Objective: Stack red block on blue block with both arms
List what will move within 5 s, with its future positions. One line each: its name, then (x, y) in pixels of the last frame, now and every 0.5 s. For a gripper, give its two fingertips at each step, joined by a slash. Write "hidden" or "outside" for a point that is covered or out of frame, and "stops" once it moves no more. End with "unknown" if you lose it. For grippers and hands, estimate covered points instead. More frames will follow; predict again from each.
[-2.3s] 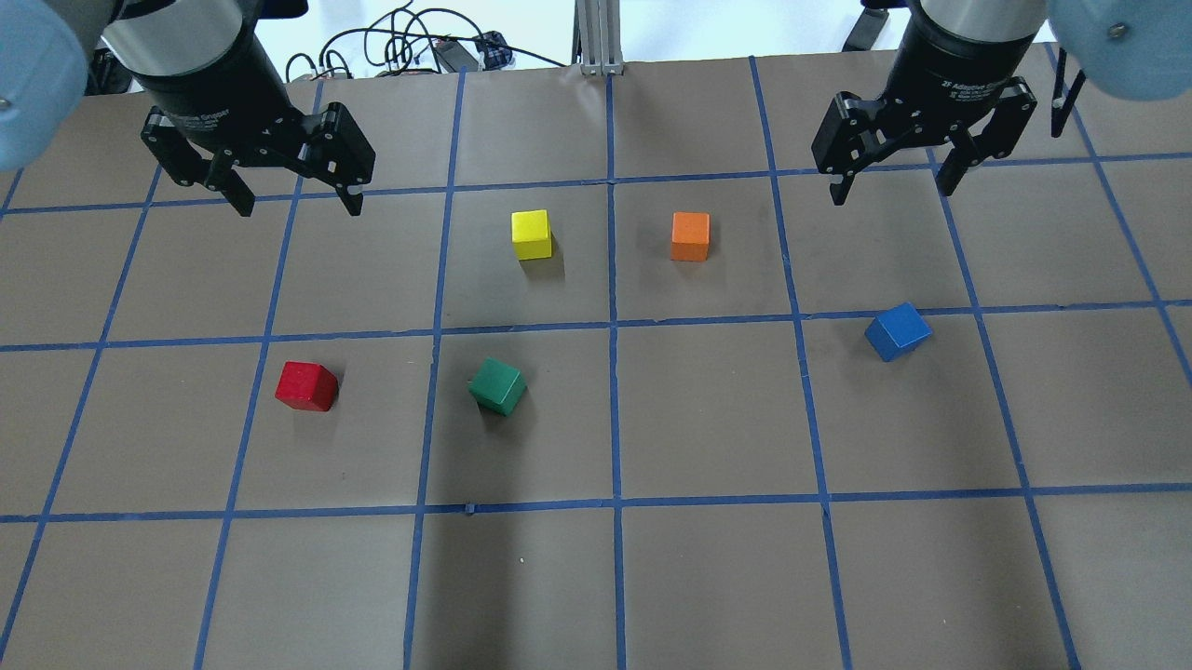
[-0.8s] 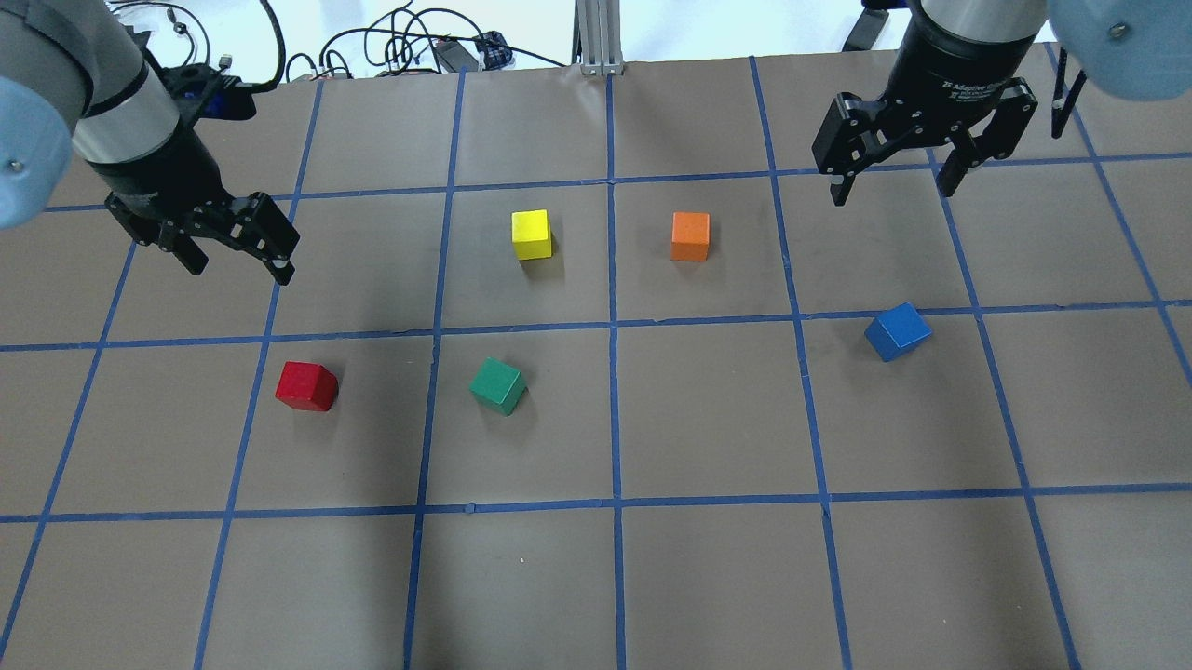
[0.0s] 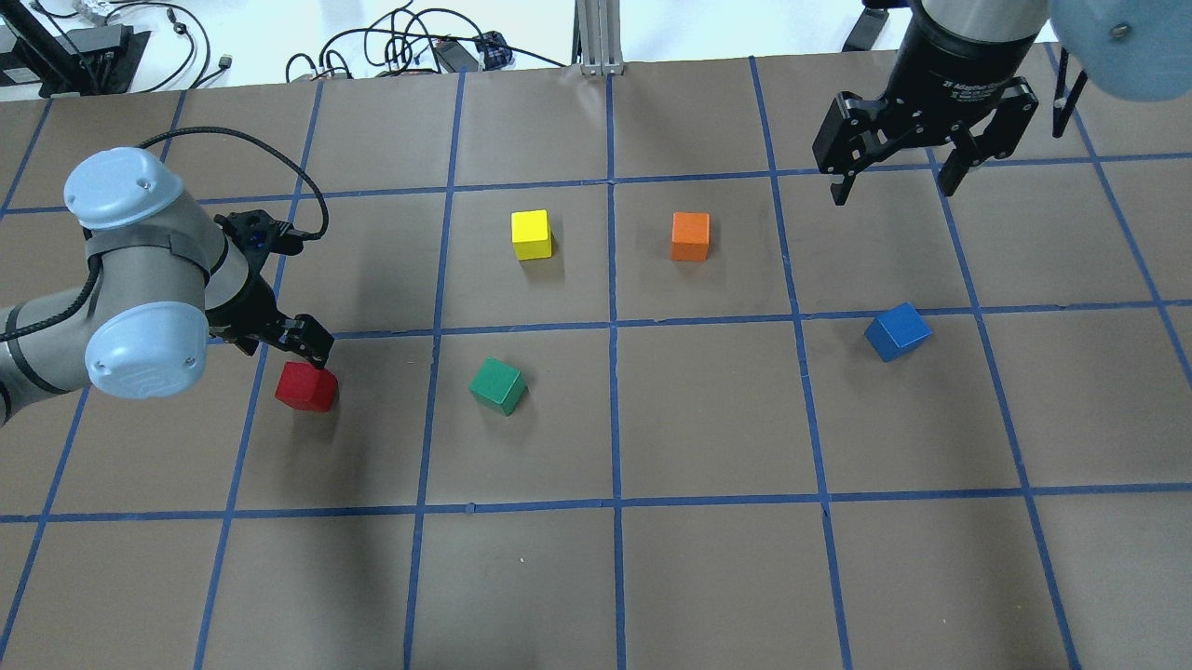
red block: (307, 385) (304, 386) (301, 385) (296, 349) (387, 252) (559, 264) (618, 300) (620, 314) stops
robot's left gripper: (257, 347)/(321, 360) (265, 370)/(326, 381) (279, 372)/(324, 380) (280, 338)/(315, 345) (364, 241)/(403, 242) (544, 249)/(585, 249) (598, 289)/(636, 291) (597, 305)/(635, 307) (543, 254)/(611, 254) (414, 199)/(492, 206) (321, 213)/(412, 224)
robot's right gripper: (840, 197)/(939, 189) (840, 198)/(939, 190) (840, 198)/(939, 190) (840, 197)/(939, 189) (840, 197)/(939, 189) (841, 198)/(940, 189) (841, 199)/(940, 191) (842, 200)/(940, 192) (841, 197)/(939, 190) (814, 188)/(907, 182) (706, 186)/(787, 183)

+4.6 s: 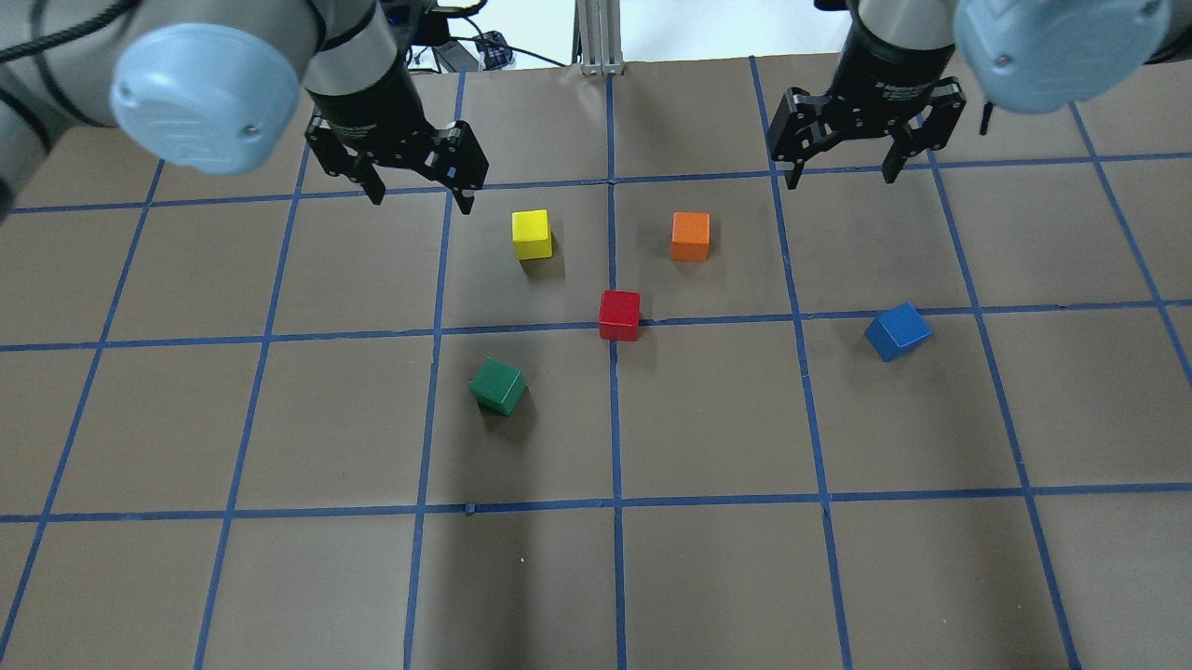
red block: (620, 314) (620, 314) (620, 314) (620, 314) (620, 314) (620, 314) (619, 306) (642, 277) (740, 273) (839, 269) (916, 269)
robot's left gripper: (384, 198)/(465, 206) (308, 213)/(402, 225) (293, 218)/(390, 229) (306, 236)/(398, 248) (280, 227)/(373, 238) (253, 226)/(351, 236) (250, 233)/(350, 241) (254, 235)/(354, 238) stops
robot's right gripper: (792, 182)/(882, 177) (687, 188)/(767, 187) (631, 228)/(705, 227) (600, 264)/(668, 260) (585, 290)/(651, 288) (590, 320)/(654, 320) (599, 317)/(637, 318) (613, 273)/(653, 275) (739, 233)/(785, 234) (870, 253)/(915, 245) (898, 278)/(938, 265)

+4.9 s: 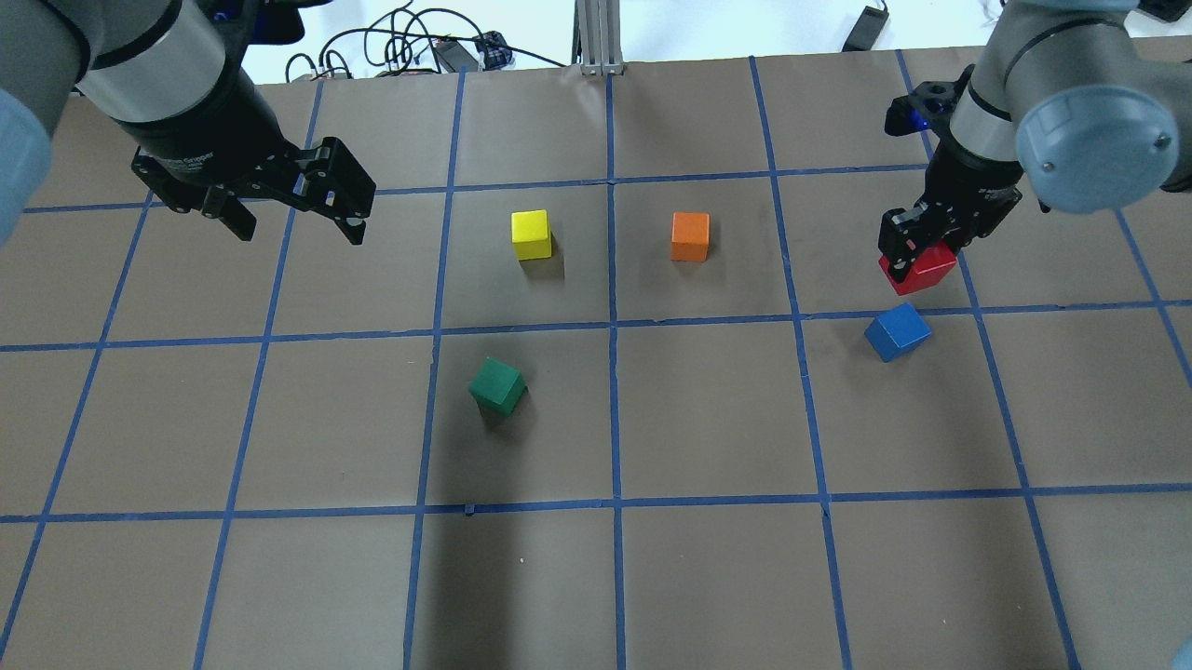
red block: (916, 266) (916, 279) (915, 291) (915, 303) stops
robot's right gripper: (898, 273)/(938, 261) (894, 291)/(932, 275) (899, 301)/(935, 286) (899, 313)/(936, 298) (904, 319)/(941, 304) (901, 323)/(937, 309) (900, 323)/(936, 309) (898, 321)/(934, 307) (893, 321)/(941, 302) (905, 295)/(965, 272) (931, 237)/(1020, 220)

